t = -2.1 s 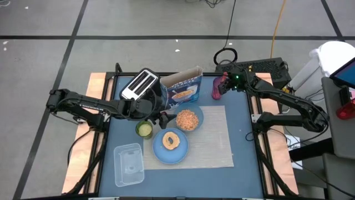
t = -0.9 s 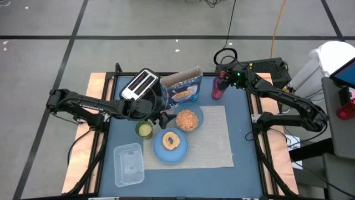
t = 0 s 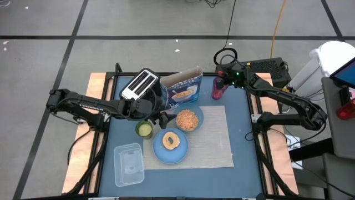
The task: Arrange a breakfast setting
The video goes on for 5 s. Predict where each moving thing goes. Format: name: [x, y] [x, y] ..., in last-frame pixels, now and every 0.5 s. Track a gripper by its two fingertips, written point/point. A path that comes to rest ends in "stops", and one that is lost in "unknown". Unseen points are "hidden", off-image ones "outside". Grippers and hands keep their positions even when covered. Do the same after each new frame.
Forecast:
metal spoon with orange handle: [219, 84] [218, 84] [220, 82] [223, 78] [226, 74] [225, 76] [220, 84] [212, 94] [211, 98] [211, 102] [210, 101]
robot's left gripper: [171, 108]/[177, 116] [171, 108]/[177, 116] [171, 108]/[177, 116] [171, 108]/[177, 116] [171, 108]/[177, 116] [173, 110]/[178, 118] [174, 111]/[179, 122] [185, 114]/[190, 128] [203, 103]/[211, 116] [204, 97]/[212, 109] [205, 98]/[211, 107]
robot's right gripper: [219, 75]/[220, 74] [219, 74]/[219, 74] [221, 72]/[221, 72] [226, 68]/[226, 68] [233, 65]/[233, 65] [235, 66]/[235, 66] [229, 74]/[229, 74] [221, 83]/[221, 82] [219, 93]/[219, 93] stops

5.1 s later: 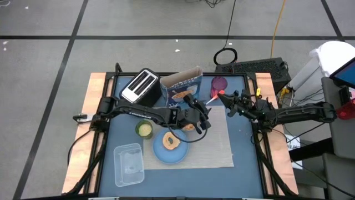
metal spoon with orange handle: [210, 101] [210, 101] [210, 101] [210, 101] [211, 104] [213, 113] [218, 130] [223, 131] [220, 123] [214, 117] [211, 119]
robot's left gripper: [206, 99]/[211, 107] [206, 102]/[209, 105] [207, 103]/[208, 104] [207, 103]/[208, 104] [208, 104]/[208, 104] [210, 111]/[210, 112] [215, 130]/[215, 131] [220, 129]/[220, 129] [220, 116]/[220, 117] [210, 114]/[209, 115] [207, 115]/[207, 116]
robot's right gripper: [218, 93]/[218, 93] [218, 93]/[218, 93] [218, 94]/[218, 93] [217, 95]/[218, 94] [218, 101]/[218, 96] [227, 100]/[226, 93] [229, 103]/[227, 96] [229, 106]/[225, 100] [230, 101]/[226, 95] [227, 104]/[224, 100] [218, 117]/[216, 115]

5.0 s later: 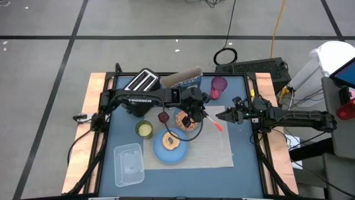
robot's left gripper: [207, 115]/[207, 116] [206, 116]/[206, 116] [206, 116]/[206, 116] [206, 116]/[206, 116] [206, 116]/[206, 117] [208, 115]/[207, 116] [209, 113]/[207, 116] [209, 110]/[208, 115] stops
robot's right gripper: [218, 117]/[216, 115] [217, 121]/[214, 121] [215, 125]/[213, 125] [214, 128]/[212, 128] [213, 129]/[213, 129] [213, 129]/[213, 129] [212, 128]/[212, 128] [212, 126]/[212, 126] [211, 123]/[211, 123] stops

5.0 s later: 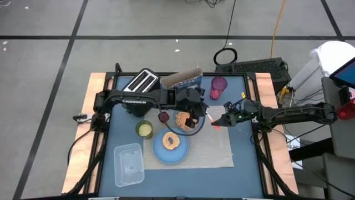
metal spoon with orange handle: [210, 117] [209, 118] [212, 112] [214, 109] [213, 110] [212, 111] [209, 113] [209, 112] stops
robot's left gripper: [208, 108]/[206, 114] [209, 105]/[206, 116] [198, 106]/[196, 116] stops
robot's right gripper: [211, 123]/[211, 123] [211, 125]/[211, 125] [214, 122]/[214, 122] [217, 119]/[217, 119] [216, 120]/[216, 120] [212, 122]/[212, 122] [210, 123]/[210, 123] stops

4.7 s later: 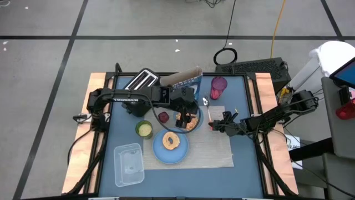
robot's left gripper: [197, 106]/[195, 117] [197, 106]/[195, 117] [196, 105]/[194, 116] [175, 98]/[174, 110] [147, 101]/[145, 113] [138, 107]/[135, 119] [136, 111]/[133, 122] [135, 113]/[133, 124] [138, 114]/[136, 124] stops
robot's right gripper: [208, 124]/[208, 124] [208, 124]/[209, 124] [208, 125]/[209, 125] [212, 123]/[212, 123] [215, 120]/[215, 120] [219, 116]/[219, 116] [223, 113]/[223, 113] [228, 110]/[228, 110] [237, 107]/[236, 107] [229, 117]/[229, 117] [224, 122]/[224, 122]

